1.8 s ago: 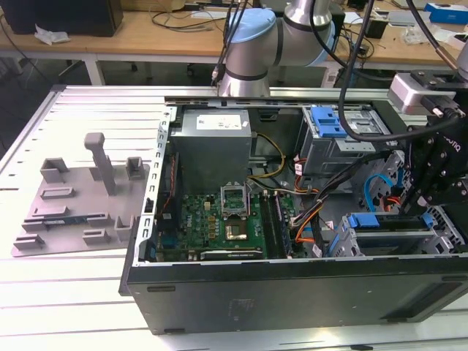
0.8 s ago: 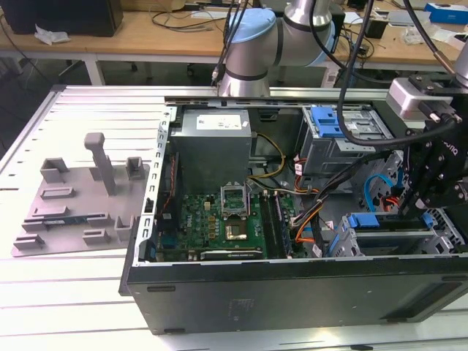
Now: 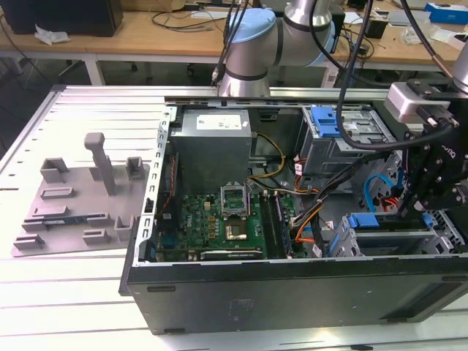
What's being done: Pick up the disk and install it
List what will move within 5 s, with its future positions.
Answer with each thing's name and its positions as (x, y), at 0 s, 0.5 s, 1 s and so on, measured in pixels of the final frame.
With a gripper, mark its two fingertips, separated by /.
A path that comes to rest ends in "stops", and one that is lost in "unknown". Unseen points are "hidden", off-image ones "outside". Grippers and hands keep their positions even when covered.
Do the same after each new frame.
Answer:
gripper: (407, 211)/(409, 215) (406, 212)/(409, 216) (407, 211)/(409, 215) (412, 201)/(417, 209) (421, 189)/(427, 197) (424, 186)/(429, 195) (424, 186)/(429, 195) (424, 186)/(429, 195) (423, 186)/(429, 194) (420, 180)/(426, 187) (419, 177)/(429, 189)

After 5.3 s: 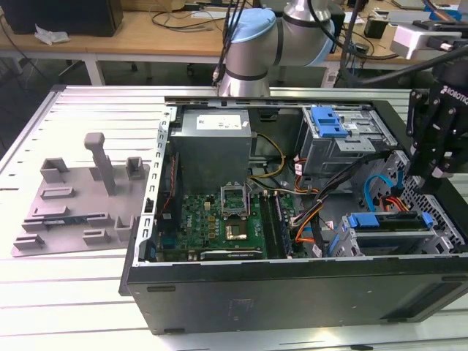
gripper: (413, 175)/(425, 189) (402, 178)/(413, 191) (397, 181)/(407, 194) (395, 181)/(405, 195) (394, 180)/(404, 194) (393, 182)/(404, 196) (394, 183)/(405, 197) (395, 185)/(403, 196) (397, 187)/(404, 196) (400, 190)/(402, 193) (400, 190)/(402, 193)

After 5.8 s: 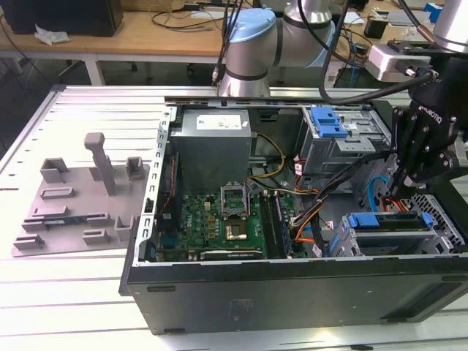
gripper: (398, 192)/(400, 195) (399, 197)/(401, 201) (399, 197)/(401, 200) (399, 198)/(401, 201) (398, 201)/(400, 204) (398, 201)/(400, 204) (399, 202)/(401, 205) (398, 203)/(400, 207) (398, 204)/(400, 208) stops

